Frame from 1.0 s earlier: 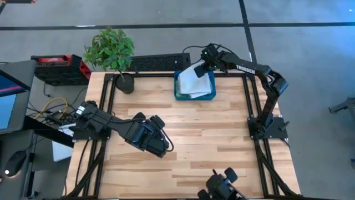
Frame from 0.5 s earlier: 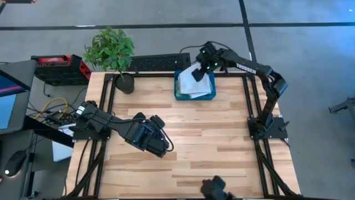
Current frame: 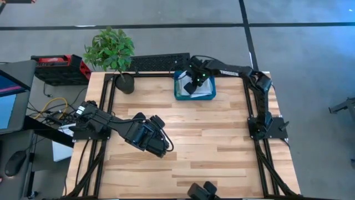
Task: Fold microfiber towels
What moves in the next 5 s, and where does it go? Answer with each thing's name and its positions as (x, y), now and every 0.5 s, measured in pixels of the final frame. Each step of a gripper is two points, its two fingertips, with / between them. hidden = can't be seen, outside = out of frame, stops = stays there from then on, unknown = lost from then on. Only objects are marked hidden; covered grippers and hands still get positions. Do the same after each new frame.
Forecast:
robot's left gripper: (155, 127)/(159, 131) (154, 128)/(158, 133) (158, 117)/(158, 117) (149, 106)/(149, 106) (138, 101)/(138, 101) (132, 103)/(132, 103) (130, 103)/(130, 103) (138, 108)/(138, 108) stops
robot's right gripper: (189, 90)/(193, 86) (192, 79)/(195, 74) (214, 83)/(215, 82) (231, 97)/(231, 96) (232, 107)/(232, 107) (230, 110)/(230, 109) (232, 110)/(232, 110) (227, 115)/(227, 115) (225, 118)/(224, 117) stops

